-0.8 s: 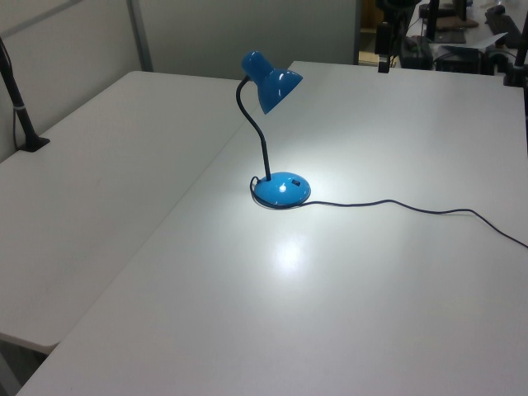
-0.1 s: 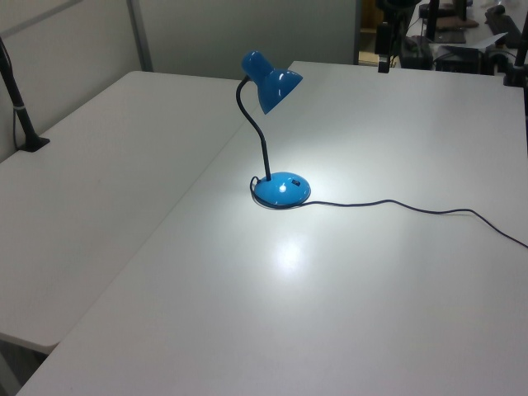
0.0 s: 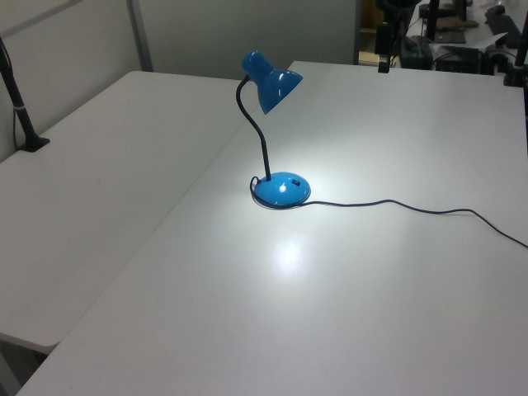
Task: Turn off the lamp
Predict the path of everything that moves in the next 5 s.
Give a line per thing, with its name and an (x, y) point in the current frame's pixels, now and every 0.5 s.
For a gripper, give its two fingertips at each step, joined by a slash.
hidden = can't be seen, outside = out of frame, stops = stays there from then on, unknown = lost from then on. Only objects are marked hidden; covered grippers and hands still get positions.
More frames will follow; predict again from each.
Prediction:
gripper: (395, 55)/(384, 72) (391, 65)/(387, 72) (389, 69)/(389, 69) (397, 77)/(397, 77) (395, 111)/(395, 112) (356, 151)/(356, 151) (324, 169)/(324, 169) (311, 175)/(311, 175) (299, 173)/(299, 173) (295, 176)/(295, 176) (295, 180)/(295, 180)

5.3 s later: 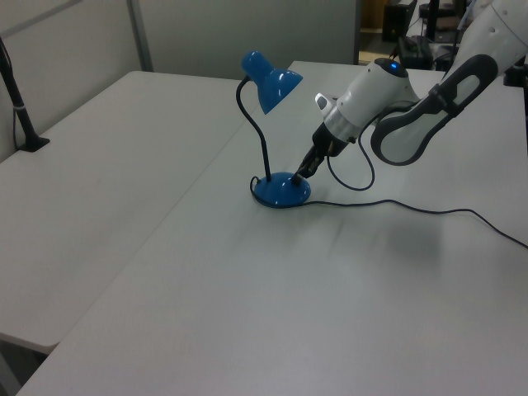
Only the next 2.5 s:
gripper: (295, 181)/(295, 181) (296, 183)/(296, 183) (316, 176)/(316, 176) (355, 142)/(355, 142) (368, 99)/(368, 99) (379, 72)/(373, 84)

